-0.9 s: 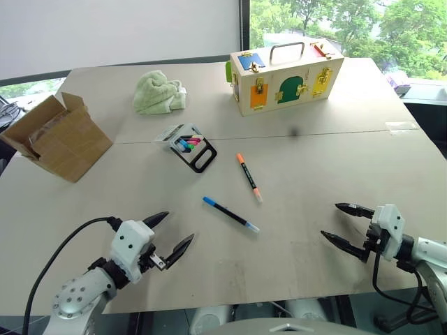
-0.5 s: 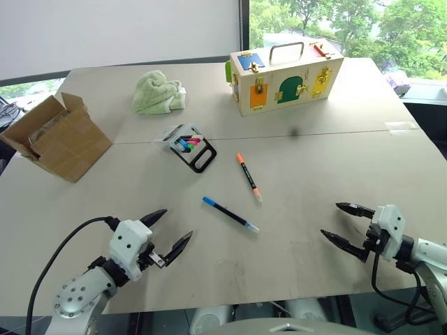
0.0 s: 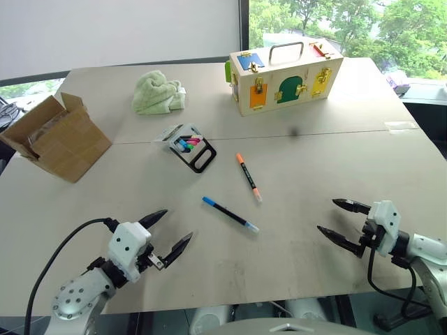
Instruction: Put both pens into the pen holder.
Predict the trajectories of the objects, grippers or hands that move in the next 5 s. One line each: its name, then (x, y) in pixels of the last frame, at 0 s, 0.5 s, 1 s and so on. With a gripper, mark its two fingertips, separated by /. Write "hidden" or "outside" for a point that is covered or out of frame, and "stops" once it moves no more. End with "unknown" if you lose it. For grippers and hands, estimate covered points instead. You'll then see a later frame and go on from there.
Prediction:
black pen with orange cap: (249, 178) (247, 178) (240, 180) (255, 158) (238, 149) (231, 143) (224, 136) (204, 128) (203, 136) (197, 140) (191, 141)
left gripper: (168, 210)/(193, 232) (161, 205)/(183, 235) (156, 201)/(175, 238) (161, 170)/(189, 190) (209, 140)/(224, 142) (219, 127)/(230, 131) (229, 114)/(235, 121) (221, 106)/(225, 118) (214, 114)/(219, 126) (206, 120)/(215, 134) (197, 125)/(216, 145)
right gripper: (332, 200)/(317, 226) (286, 191)/(274, 211) (248, 185)/(242, 195) (267, 167)/(264, 171) (257, 161)/(253, 167) (280, 159)/(273, 172) (304, 158)/(292, 177) (315, 144)/(303, 169) (314, 145)/(303, 171) (309, 149)/(298, 175) (288, 169)/(279, 197)

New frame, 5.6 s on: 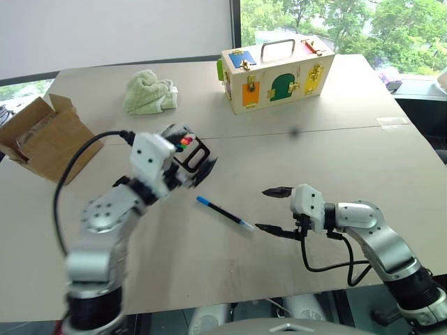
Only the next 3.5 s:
black pen with blue cap: (226, 214) (227, 213) (229, 202) (234, 171) (233, 153) (232, 135) (203, 132) (193, 136)
left gripper: (186, 132)/(217, 158) (159, 208)/(178, 240) (169, 215)/(189, 249) (194, 176)/(217, 198) (212, 146)/(227, 160) (230, 116)/(238, 122) (218, 109)/(223, 120) (205, 115)/(211, 129)
right gripper: (262, 193)/(255, 224) (247, 200)/(243, 228) (248, 204)/(246, 211) (258, 178)/(254, 186) (271, 170)/(263, 186) (284, 162)/(272, 187) (309, 152)/(298, 182) (305, 152)/(295, 183)

